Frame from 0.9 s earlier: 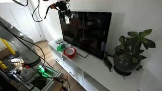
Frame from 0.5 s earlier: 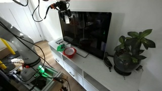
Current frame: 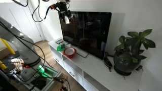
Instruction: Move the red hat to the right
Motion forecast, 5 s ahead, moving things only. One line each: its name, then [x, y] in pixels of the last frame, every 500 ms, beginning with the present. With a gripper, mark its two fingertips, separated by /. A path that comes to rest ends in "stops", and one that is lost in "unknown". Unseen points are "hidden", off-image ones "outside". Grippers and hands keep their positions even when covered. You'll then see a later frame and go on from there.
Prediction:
red hat: [70, 52] [70, 52] [70, 52] [70, 52] [70, 52] [70, 52] [70, 52] [70, 52] [70, 52] [72, 54] [76, 56]
gripper: [70, 21]/[65, 22] [71, 33]/[65, 32] [71, 43]/[66, 40] [73, 49]/[68, 45] [74, 51]/[69, 47] [75, 53]/[71, 48] [75, 54]/[72, 50] [76, 55]/[74, 52] [75, 52]/[75, 52] [74, 51]/[74, 51] [78, 51]/[78, 51]

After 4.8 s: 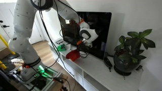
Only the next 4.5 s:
red hat: [73, 55] [79, 56] [85, 58] [94, 61] [101, 64] [101, 65] [99, 65] [98, 65] stops
gripper: [76, 51]/[76, 51] [81, 53]/[81, 53] [88, 54]/[88, 54] [96, 59]/[96, 59] [102, 62]/[102, 62] [99, 63]/[99, 63] [97, 67]/[98, 63] [97, 64]/[98, 57] [94, 54]/[92, 48] [83, 46]/[79, 41]

